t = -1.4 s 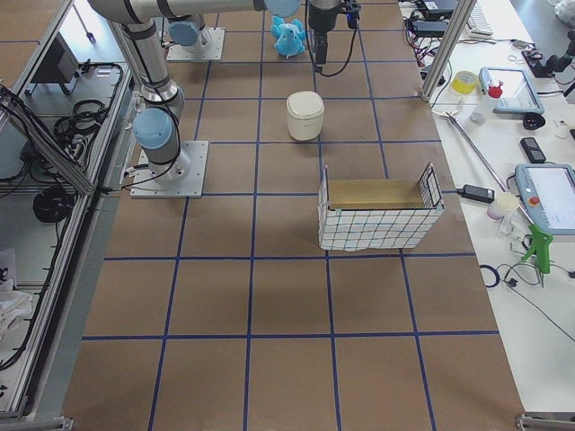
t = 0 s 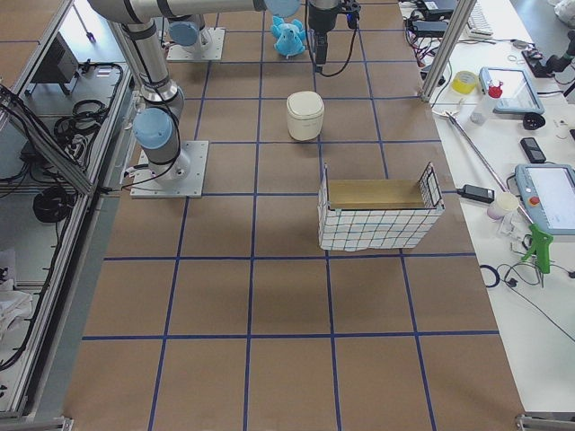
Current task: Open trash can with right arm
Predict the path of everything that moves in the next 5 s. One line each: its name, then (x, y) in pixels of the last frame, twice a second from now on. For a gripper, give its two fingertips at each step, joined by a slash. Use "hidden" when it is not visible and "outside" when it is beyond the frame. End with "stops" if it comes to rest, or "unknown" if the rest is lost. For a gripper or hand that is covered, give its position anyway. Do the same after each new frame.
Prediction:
black robot gripper: (320, 72)/(320, 70) (320, 72)/(320, 70) (316, 71)/(316, 70) (312, 70)/(312, 69) (308, 69)/(308, 68) (308, 77)/(308, 75) (310, 89)/(310, 88) (311, 98)/(311, 97) (313, 103)/(313, 102) stops

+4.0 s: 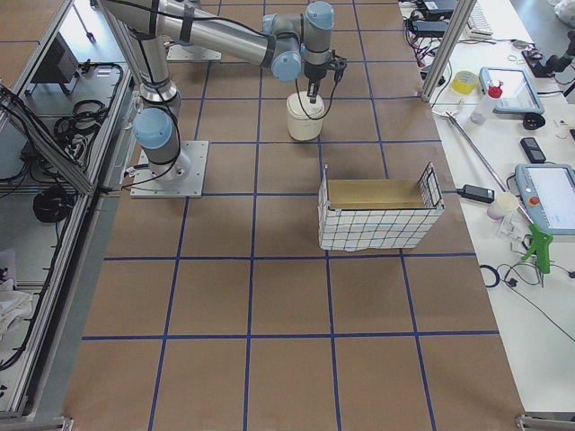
cream trash can lid: (305, 101) (304, 101) (304, 101) (304, 100) (303, 95) (303, 89) stops
black robot gripper: (313, 103)/(313, 101) (312, 105)/(312, 103) (311, 106)/(311, 104) (312, 104)/(312, 102) (315, 91)/(315, 90) (318, 79)/(318, 77) (320, 73)/(320, 71) stops

